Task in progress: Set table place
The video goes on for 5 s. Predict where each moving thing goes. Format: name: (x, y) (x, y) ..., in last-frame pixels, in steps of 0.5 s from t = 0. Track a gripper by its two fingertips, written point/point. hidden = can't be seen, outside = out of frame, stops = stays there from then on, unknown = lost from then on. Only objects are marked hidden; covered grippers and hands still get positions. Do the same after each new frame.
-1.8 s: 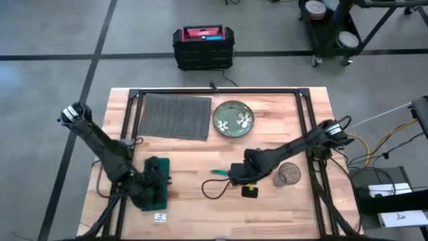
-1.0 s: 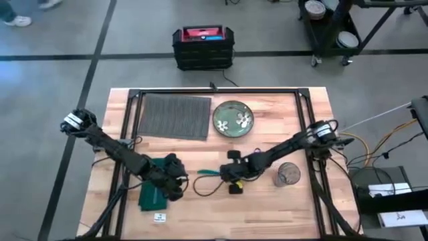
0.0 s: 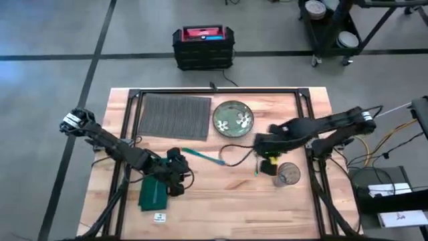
translucent gray cup: (287, 175) (287, 175) (284, 166) (277, 143) (277, 125) (277, 115) stops
teal metallic knife: (203, 156) (203, 156) (203, 156) (203, 156) (203, 156) (203, 156) (203, 156) (203, 156) (203, 156) (213, 154) (235, 150)
right gripper: (255, 146)/(256, 156) (275, 165)/(281, 181) (275, 159)/(281, 172) (272, 137)/(277, 151) (272, 119)/(280, 131) (272, 106)/(284, 114) (272, 101)/(281, 110) (249, 123)/(253, 135) (215, 155)/(216, 163) (216, 154)/(216, 158) (230, 147)/(230, 151)

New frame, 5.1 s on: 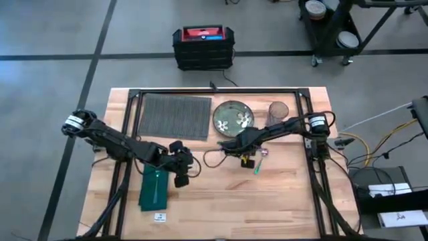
gray ribbed placemat: (175, 116) (175, 116) (175, 116) (175, 115) (176, 119) (178, 127) (180, 136) (181, 139) stops
teal metallic knife: (239, 149) (247, 145) stops
left gripper: (191, 165)/(191, 170) (187, 140)/(187, 149) (183, 137)/(183, 144) (180, 134)/(180, 139) (179, 135)/(179, 140) (183, 144)/(183, 148) (186, 153)/(186, 157) (193, 154)/(193, 160) (190, 154)/(190, 160) (190, 155)/(190, 160) (193, 155)/(193, 160)
right gripper: (233, 146)/(233, 149) (237, 139)/(236, 143) (235, 143)/(235, 148) (234, 146)/(233, 153) (233, 148)/(233, 156) (233, 149)/(233, 157) (233, 150)/(233, 158) (225, 154)/(224, 162) (220, 155)/(221, 164) (219, 153)/(220, 163) (221, 150)/(221, 160)

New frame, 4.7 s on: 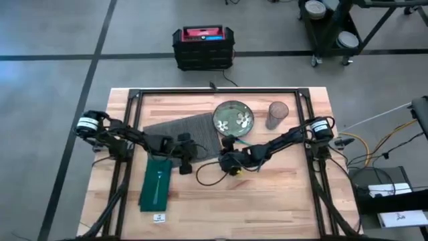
gray ribbed placemat: (182, 140) (183, 142) (188, 145) (187, 147) (187, 149) (187, 150) (188, 151) (193, 153) (199, 155) stops
green floral plate: (233, 118) (233, 118) (233, 118) (233, 118) (233, 118) (233, 118) (234, 119) (240, 120) (245, 120) stops
dark green napkin: (155, 185) (155, 187) (160, 190) (159, 193) (157, 197) (157, 197) (156, 198) (155, 198) (154, 199) (150, 201) (146, 202)
teal metallic fork: (157, 187) (158, 189) (162, 192) (160, 196) (159, 199) (159, 199) (159, 200) (158, 200) (157, 201) (152, 203) (148, 204)
left gripper: (190, 155)/(190, 160) (195, 155)/(195, 160) (201, 157)/(201, 161) (194, 163)/(193, 168) (187, 169)/(185, 175) (187, 172)/(185, 178) (186, 175)/(184, 180) (185, 176)/(183, 182) (185, 177)/(182, 183) (175, 181)/(172, 186) (167, 182)/(165, 187)
right gripper: (219, 153)/(220, 163) (221, 149)/(221, 158) (220, 149)/(220, 157) (218, 149)/(219, 158) (217, 150)/(217, 158) (216, 152)/(217, 158) (215, 154)/(217, 159) (219, 160)/(220, 163) (222, 165)/(223, 168) stops

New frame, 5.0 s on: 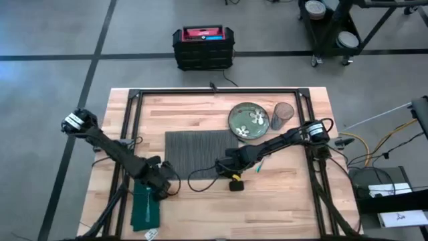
gray ribbed placemat: (202, 155) (200, 155) (201, 155) (203, 155) (207, 161) (213, 168) (214, 169) (211, 170) (208, 172) (206, 174) (203, 176)
left gripper: (167, 182)/(165, 187) (172, 175)/(170, 182) (175, 173)/(174, 177) (178, 174)/(177, 177) (184, 178)/(184, 181) (191, 184)/(191, 187) (193, 182)/(193, 185) (194, 175)/(193, 178) (192, 167)/(192, 170) (190, 163)/(190, 166) (188, 160)/(188, 162)
right gripper: (223, 168)/(223, 171) (221, 169)/(221, 172) (221, 169)/(221, 172) (221, 171)/(221, 174) (224, 174)/(225, 178) (229, 183)/(230, 188) (229, 188)/(226, 197) (226, 183)/(224, 191) (224, 176)/(225, 183) (226, 178)/(228, 185) (228, 181)/(230, 187)

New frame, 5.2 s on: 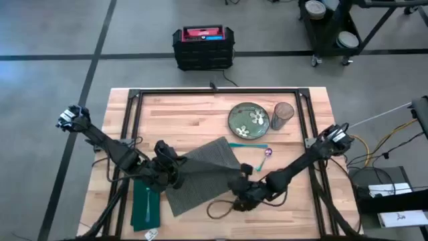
gray ribbed placemat: (203, 177) (209, 183) (215, 188) (222, 189) (221, 190) (219, 190) (216, 191) (214, 189) (213, 187) stops
teal metallic knife: (245, 145) (248, 150) (250, 156) (252, 158) stops
left gripper: (187, 158)/(187, 161) (184, 162)/(184, 164) (181, 165)/(180, 168) (181, 167)/(175, 183) (203, 182)/(203, 195) (224, 192)/(223, 203) (241, 199)/(238, 208) (242, 197)/(239, 204) (241, 195)/(239, 201) stops
right gripper: (229, 181)/(231, 187) (236, 185)/(238, 190) (243, 189)/(245, 194) (245, 190)/(247, 195) (244, 191)/(246, 195) (241, 191)/(243, 196) (239, 192)/(241, 197) stops

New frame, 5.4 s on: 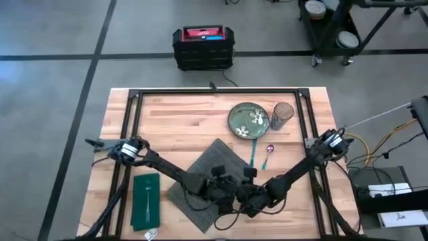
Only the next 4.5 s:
gray ribbed placemat: (211, 185) (211, 185) (210, 184) (208, 182) (205, 180) (203, 179) (202, 180) (200, 180) (197, 178) (196, 178)
left gripper: (239, 192)/(237, 197) (238, 192)/(236, 197) (236, 188)/(234, 193) (232, 186)/(230, 190) (227, 184)/(225, 188) (225, 183)/(223, 187) (226, 184)/(224, 189) (225, 184)/(223, 188) (210, 178)/(208, 182) (199, 173)/(197, 177)
right gripper: (236, 190)/(238, 196) (234, 191)/(236, 198) (234, 191)/(236, 199) (234, 191)/(235, 199) (233, 192)/(234, 200) (229, 188)/(231, 196) stops

